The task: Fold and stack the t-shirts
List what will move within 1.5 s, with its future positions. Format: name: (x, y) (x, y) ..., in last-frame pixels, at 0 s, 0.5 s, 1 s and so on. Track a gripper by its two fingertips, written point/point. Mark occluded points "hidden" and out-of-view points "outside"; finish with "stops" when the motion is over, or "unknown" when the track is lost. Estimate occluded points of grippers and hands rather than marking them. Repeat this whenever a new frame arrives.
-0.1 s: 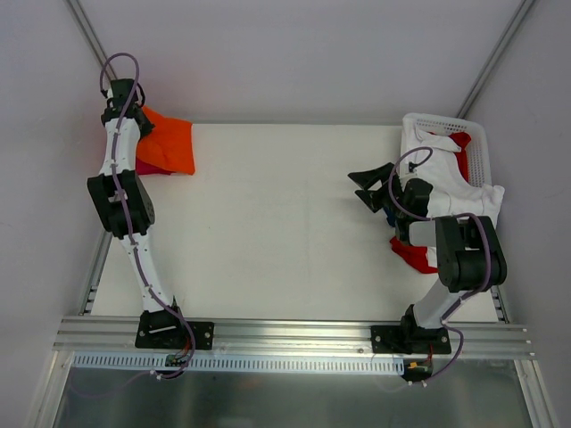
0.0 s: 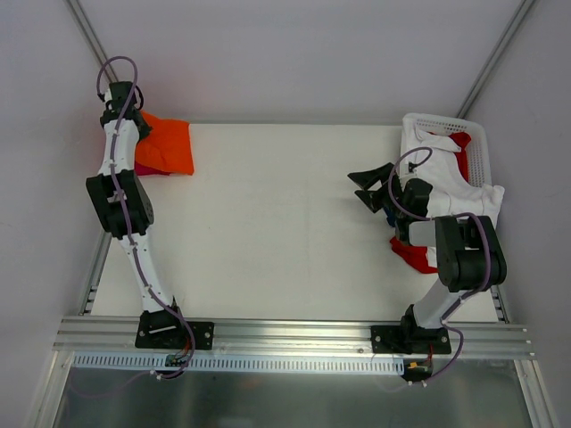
orange folded t-shirt: (162, 145) (158, 148) (153, 151) (148, 155)
magenta folded t-shirt: (152, 160) (146, 161) (139, 162) (134, 163)
robot's left gripper: (139, 139)/(140, 138) (115, 180)/(132, 158) (107, 184)/(116, 153) (179, 176)/(201, 151)
robot's right gripper: (350, 174)/(356, 190) (348, 176)/(354, 192) (339, 175)/(347, 189) (329, 161)/(355, 167)

